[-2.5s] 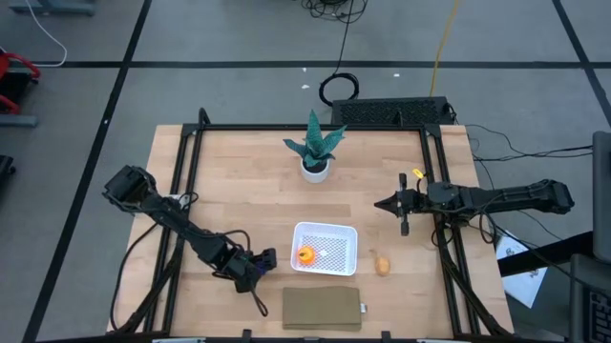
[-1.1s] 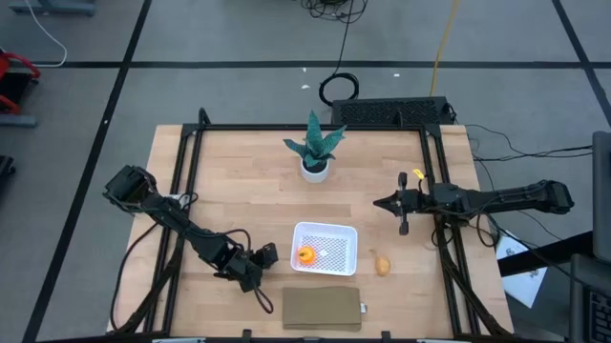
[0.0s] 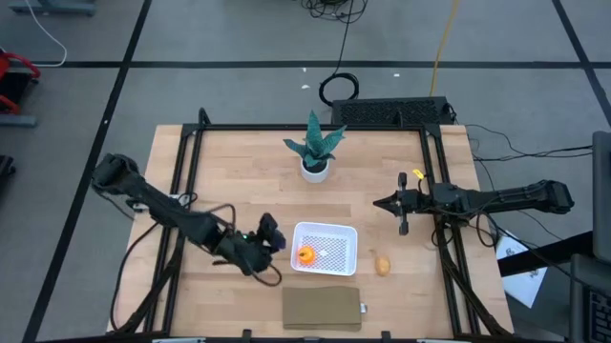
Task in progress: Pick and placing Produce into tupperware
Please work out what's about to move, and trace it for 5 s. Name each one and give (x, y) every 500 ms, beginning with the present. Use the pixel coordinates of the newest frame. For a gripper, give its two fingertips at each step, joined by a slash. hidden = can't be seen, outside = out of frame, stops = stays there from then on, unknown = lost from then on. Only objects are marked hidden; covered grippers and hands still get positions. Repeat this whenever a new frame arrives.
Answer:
purple toy grapes: (276, 245) (283, 230) (303, 229) (316, 234) (329, 241) (328, 243) (325, 241) hidden hidden hidden hidden
robot's left gripper: (284, 241)/(279, 249) (286, 225)/(283, 235) (308, 221)/(306, 232) (338, 236)/(334, 247) (338, 240)/(334, 250) (336, 240)/(332, 250) (329, 237)/(326, 246) (329, 239)/(324, 248) (329, 239)/(323, 250) (335, 238)/(328, 252) (324, 214)/(322, 224)

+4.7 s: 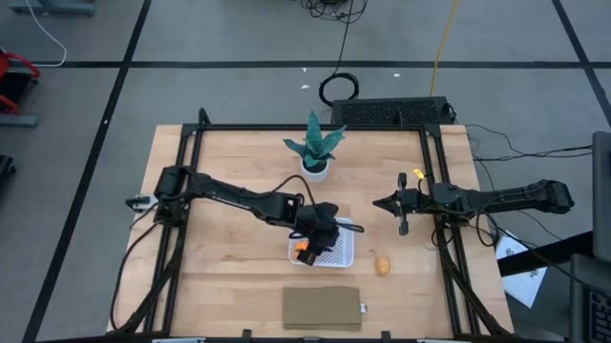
robot's left gripper: (338, 235)/(331, 249) (318, 211)/(317, 215) (308, 208)/(308, 208) (306, 213)/(306, 213) (306, 209)/(306, 210) (302, 185)/(302, 185) (266, 179)/(266, 179) (255, 188)/(255, 188) (250, 195)/(250, 195) stops

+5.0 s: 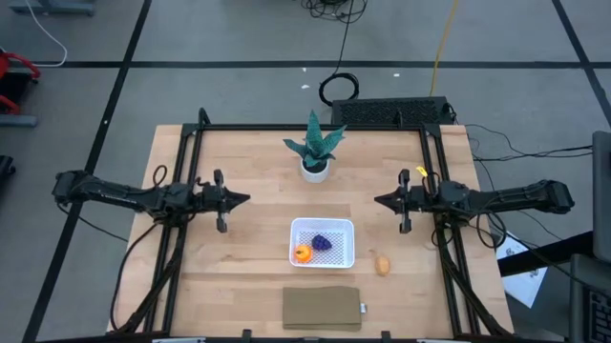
robot's right gripper: (374, 201)/(374, 201) (374, 200)/(374, 200) (373, 206)/(373, 206) (373, 206)/(373, 206) (372, 217)/(372, 217) (370, 223)/(369, 217) (372, 233)/(370, 221) (375, 247)/(371, 234) (380, 260)/(376, 247) (384, 264)/(381, 246) (391, 275)/(381, 257)

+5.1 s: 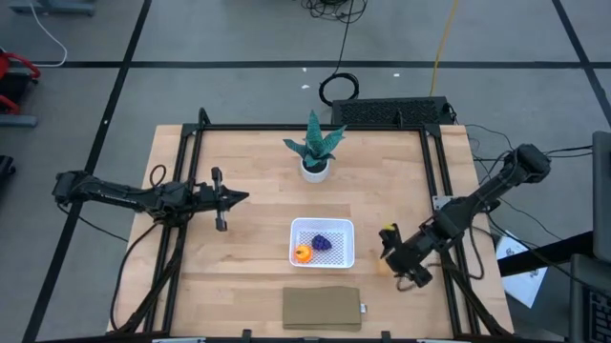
tan potato: (383, 266) (383, 266) (383, 266) (383, 266) (383, 266) hidden hidden hidden (379, 259) (382, 248) (383, 243)
robot's right gripper: (393, 276)/(381, 259) (391, 272)/(377, 258) (391, 272)/(377, 259) (391, 269)/(375, 260) (387, 267)/(371, 261) (386, 268)/(370, 261) (385, 268)/(371, 261) (377, 271)/(367, 263) (380, 265)/(372, 255) (384, 253)/(378, 241) (382, 250)/(377, 238)

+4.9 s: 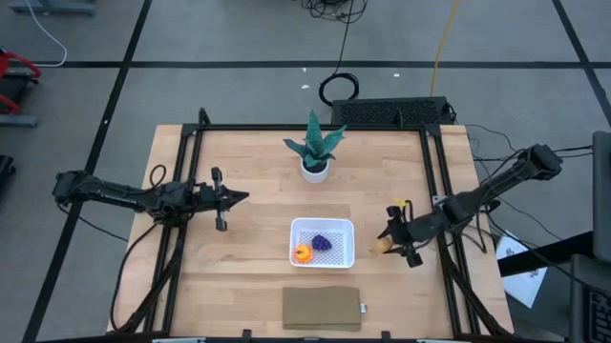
tan potato: (384, 245) (381, 237) (369, 240) (358, 242) (345, 240) (337, 245) hidden hidden hidden hidden hidden
robot's right gripper: (383, 252)/(378, 239) (379, 244)/(376, 231) (373, 243)/(369, 230) (357, 249)/(353, 236) (343, 245)/(338, 233) (339, 251)/(333, 239) (335, 249)/(328, 238) (335, 252)/(328, 242) (336, 248)/(327, 239) stops

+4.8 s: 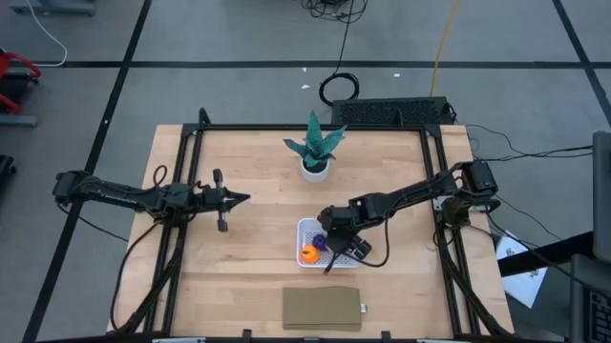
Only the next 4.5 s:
robot's right gripper: (336, 248)/(328, 239) (339, 249)/(329, 242) (338, 248)/(326, 238) (336, 245)/(325, 233) (331, 230)/(326, 220) (337, 213)/(337, 213) (345, 212)/(345, 212) (350, 215)/(350, 215) (348, 214)/(348, 214) (346, 208)/(346, 208)

